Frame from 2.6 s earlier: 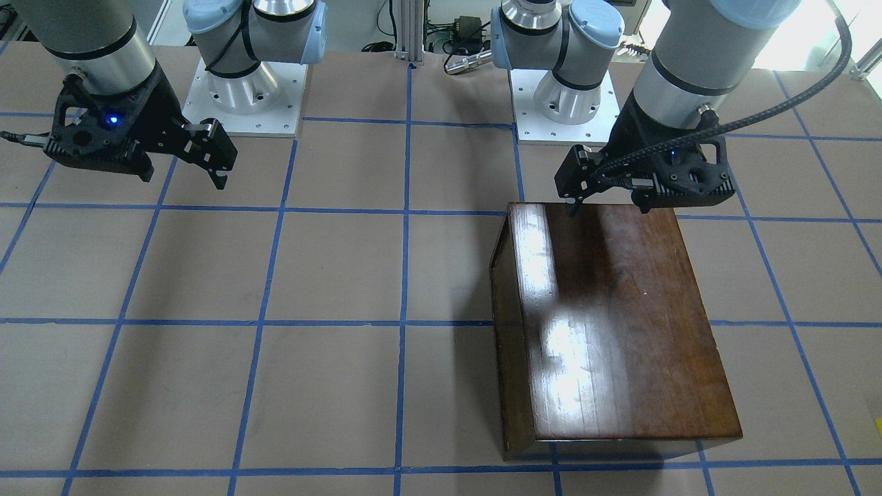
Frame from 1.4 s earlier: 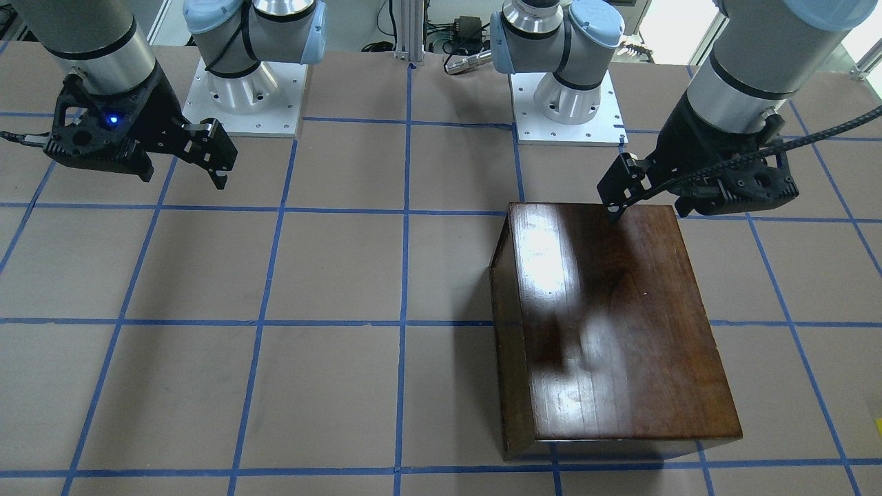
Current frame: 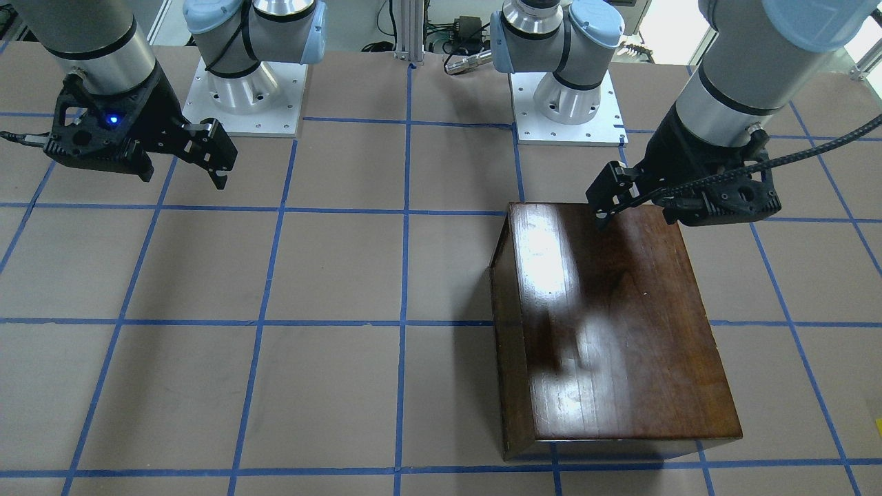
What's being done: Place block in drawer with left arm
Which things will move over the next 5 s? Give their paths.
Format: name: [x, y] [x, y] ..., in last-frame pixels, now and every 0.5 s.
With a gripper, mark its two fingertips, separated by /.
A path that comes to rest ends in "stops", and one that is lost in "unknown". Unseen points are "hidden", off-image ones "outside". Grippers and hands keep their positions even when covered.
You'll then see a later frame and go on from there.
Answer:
robot's left gripper: [663, 220]/[599, 225] [675, 221]/[610, 225] [701, 225]/[637, 229] [730, 231]/[665, 233] [771, 242]/[708, 239] [804, 261]/[746, 255] [820, 283]/[764, 275] [803, 305]/[754, 295] [779, 321]/[735, 311] [750, 324]/[711, 314] [740, 328]/[703, 319]

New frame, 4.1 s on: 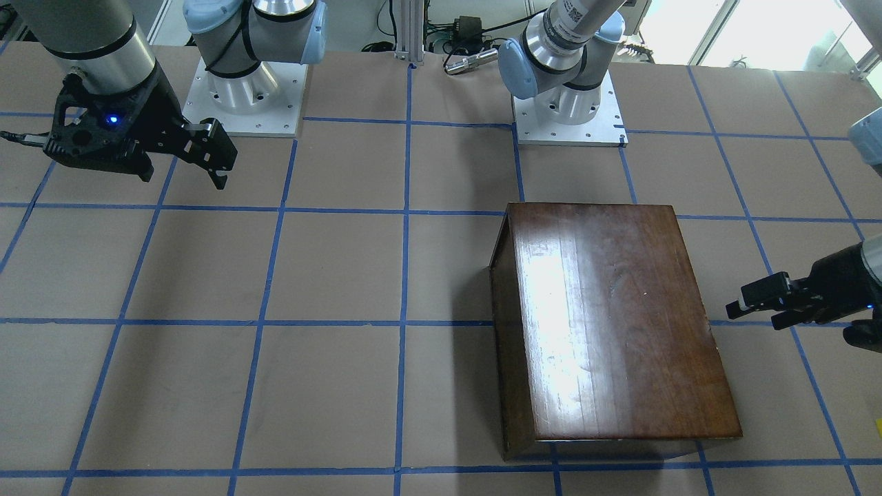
robot's left gripper: [771, 323]/[729, 312] [746, 325]/[708, 316] [740, 328]/[703, 319] [736, 328]/[700, 321] [733, 330]/[698, 324] [732, 332]/[697, 326] [751, 336]/[711, 331] [762, 335]/[720, 330] [772, 333]/[728, 328] [782, 334]/[737, 328] [791, 335]/[743, 329]

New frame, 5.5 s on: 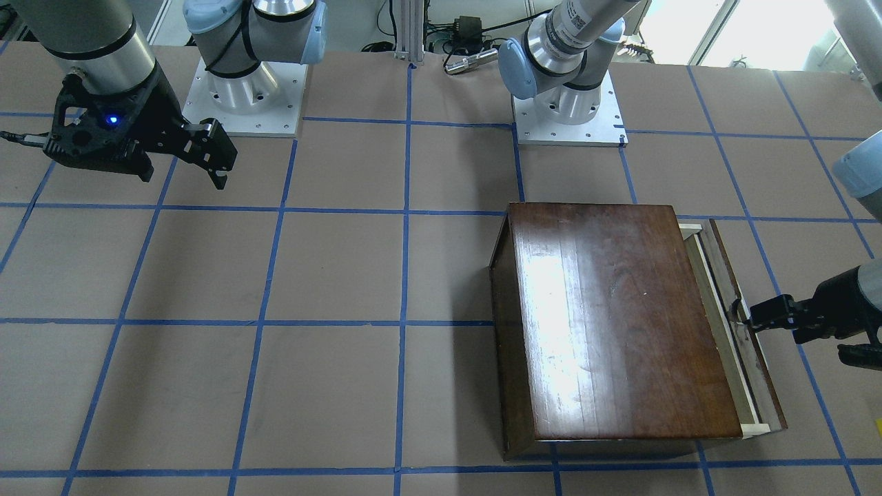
robot's left gripper: [792, 337]/[745, 329] [801, 338]/[752, 330] [813, 336]/[764, 329] [820, 338]/[770, 330] [832, 334]/[779, 326] outside/[837, 324] outside/[875, 341] outside outside outside outside

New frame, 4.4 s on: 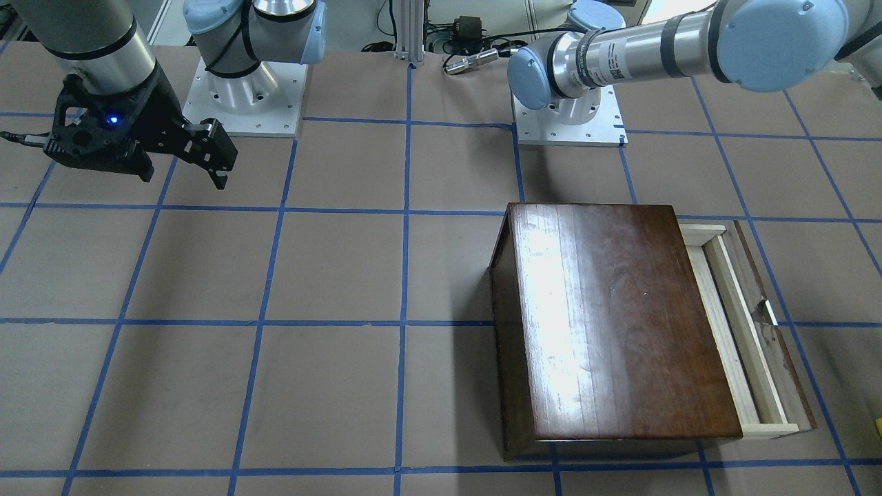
yellow block: [881, 427] hidden hidden hidden hidden hidden hidden hidden [796, 349] [775, 352] [758, 352]
robot's left gripper: outside outside outside outside outside outside outside [875, 345]/[839, 345] [811, 345]/[778, 347] [782, 348]/[751, 351] [758, 351]/[728, 353]

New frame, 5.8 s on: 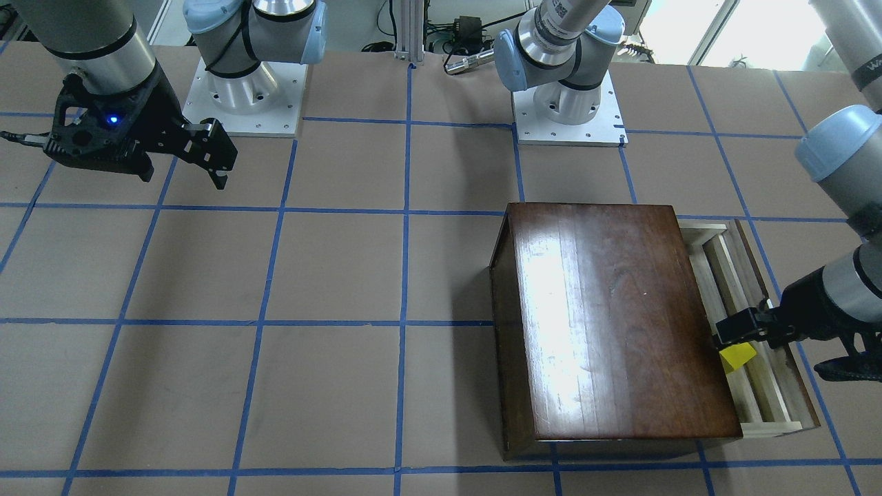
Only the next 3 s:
robot's left gripper: [766, 342]/[715, 344] [783, 326]/[729, 328] [802, 291]/[744, 296] [755, 279]/[691, 283] [683, 272]/[617, 276] [645, 245]/[578, 248] [646, 216]/[579, 218]

